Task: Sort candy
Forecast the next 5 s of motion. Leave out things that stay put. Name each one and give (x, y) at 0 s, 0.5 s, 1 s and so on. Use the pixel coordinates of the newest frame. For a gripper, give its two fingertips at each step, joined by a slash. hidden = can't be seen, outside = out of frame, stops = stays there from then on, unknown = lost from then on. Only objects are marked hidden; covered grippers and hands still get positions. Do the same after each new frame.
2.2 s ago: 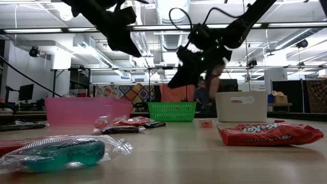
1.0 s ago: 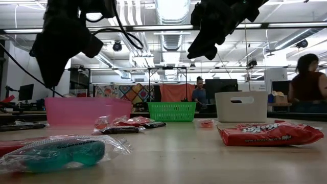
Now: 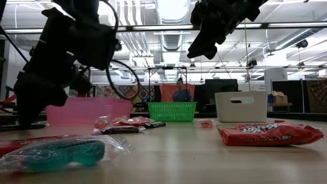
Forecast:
brown Hershey's chocolate bar: (21, 127) (34, 128) (46, 128) (51, 128) (51, 128) (51, 128) (51, 128) (51, 128) (50, 125) (61, 111) (99, 120)
dark wrapped chocolate bar: (120, 130) (120, 130) (120, 130) (120, 130) (120, 130) (120, 130) (120, 130) (120, 130) (120, 130) (120, 130) (130, 132)
robot's left gripper: (22, 120)/(20, 127) (21, 128)/(20, 132) (51, 112)/(51, 112) (71, 102)/(71, 102) (57, 117)/(52, 120) (99, 70)/(98, 69) (84, 74)/(81, 72) (67, 116)/(55, 122) (53, 133)/(48, 136) (62, 104)/(62, 104) (103, 41)/(103, 40)
robot's right gripper: (190, 51)/(189, 56) (190, 51)/(189, 56) (192, 54)/(191, 58) (196, 60)/(195, 65) (196, 62)/(195, 66) (187, 55)/(186, 59) (184, 52)/(183, 56) (184, 51)/(182, 55) (183, 51)/(182, 55) (185, 56)/(183, 60) (166, 60)/(164, 62)

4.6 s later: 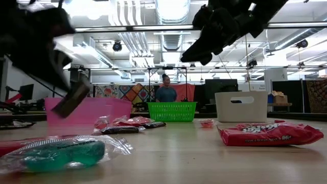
brown Hershey's chocolate bar: (72, 99) (106, 126) (106, 126) (106, 125) (107, 124) (115, 93) (127, 69) (135, 66) (138, 67) (185, 79) (227, 93)
dark wrapped chocolate bar: (120, 130) (133, 132) stops
robot's left gripper: (70, 90)/(70, 90) (102, 46)/(102, 46) (106, 100)/(107, 97) (107, 119)/(110, 120) (102, 128)/(104, 129) (107, 106)/(107, 106) (127, 72)/(127, 72) (134, 69)/(134, 69) (135, 68)/(136, 67) (126, 54)/(129, 53) (120, 33)/(123, 30)
robot's right gripper: (183, 56)/(182, 60) (165, 65)/(163, 67) (166, 68)/(164, 71) (166, 69)/(164, 71) (172, 47)/(170, 50) (177, 50)/(174, 53) (155, 58)/(153, 64) (144, 60)/(143, 65) (145, 65)/(145, 65) (190, 74)/(190, 74) (228, 90)/(230, 89)

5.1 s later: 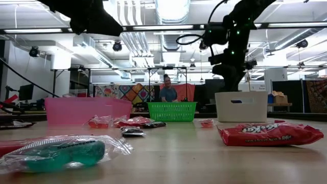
red KitKat bar: (135, 122) (135, 122) (135, 122) (135, 122) (135, 122) (135, 122) (135, 122) (136, 122) (136, 120) (135, 118) (134, 115)
robot's left gripper: (120, 34)/(123, 31) (121, 50)/(124, 48) (123, 66)/(126, 66) (124, 79)/(126, 80) (138, 92)/(141, 93) (138, 105)/(142, 106) (133, 118)/(137, 121) (133, 122)/(134, 122) (135, 113)/(135, 113) (133, 112)/(133, 112) (132, 119)/(136, 123)
robot's right gripper: (228, 92)/(231, 90) (226, 91)/(229, 89) (222, 90)/(226, 88) (220, 88)/(224, 87) (219, 88)/(223, 87) (219, 88)/(222, 87) (218, 88)/(221, 87) (218, 88)/(221, 87) stops

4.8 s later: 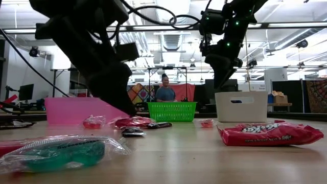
red KitKat bar: (135, 122) (133, 105) (131, 89) (112, 81) (89, 94) hidden hidden hidden hidden hidden hidden
robot's left gripper: (132, 113)/(134, 115) (133, 121)/(137, 125) (131, 105)/(131, 106) (109, 73)/(110, 73) (91, 93)/(93, 94) (92, 91)/(96, 94) (121, 74)/(124, 76) (132, 63)/(131, 65) (137, 40)/(137, 40) (140, 35)/(140, 36) (144, 38)/(144, 38)
robot's right gripper: (216, 87)/(219, 86) (216, 87)/(219, 86) (214, 87)/(217, 86) (212, 86)/(215, 85) (212, 86)/(215, 85) (212, 86)/(215, 86) (210, 77)/(211, 82) (215, 88)/(209, 87) (216, 112)/(208, 110) (211, 127)/(205, 124) (208, 127)/(208, 126)

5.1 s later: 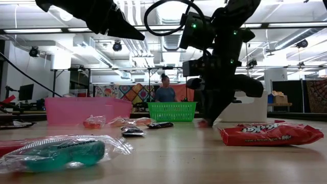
brown Hershey's chocolate bar: (15, 125) (15, 125) (15, 125) (15, 125) (15, 125) (15, 125) (15, 125) (15, 125) (15, 125) (15, 125) (24, 116)
red candy in clear wrapper: (206, 123) (188, 99) (178, 87) hidden hidden hidden hidden hidden hidden hidden hidden
robot's left gripper: (144, 38)/(144, 38) (143, 39)/(144, 38) (143, 39)/(144, 39) (143, 39)/(144, 39) (143, 40)/(144, 39) (105, 57)/(107, 56) (58, 64)/(60, 63) (20, 91)/(22, 92) (14, 106)/(16, 111) (7, 126)/(8, 131) (11, 125)/(11, 125)
robot's right gripper: (208, 124)/(208, 124) (182, 83)/(182, 83) (179, 87)/(179, 87) (179, 89)/(179, 89) (178, 87)/(180, 86) (175, 67)/(176, 68) stops

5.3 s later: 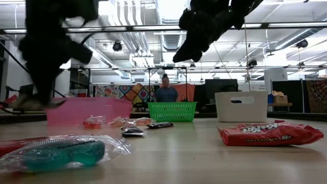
brown Hershey's chocolate bar: (37, 104) (125, 46) (153, 27) (152, 32) (151, 34) stops
robot's left gripper: (47, 103)/(47, 103) (149, 29)/(149, 29) (156, 29)/(156, 29) (158, 23)/(158, 23) (152, 33)/(152, 33) (152, 31)/(152, 31) (155, 29)/(155, 28) stops
robot's right gripper: (174, 58)/(174, 60) (166, 47)/(165, 50) (159, 21)/(156, 24) (156, 10)/(154, 14) (155, 13)/(153, 17) (156, 16)/(154, 19) (154, 14)/(153, 17) stops

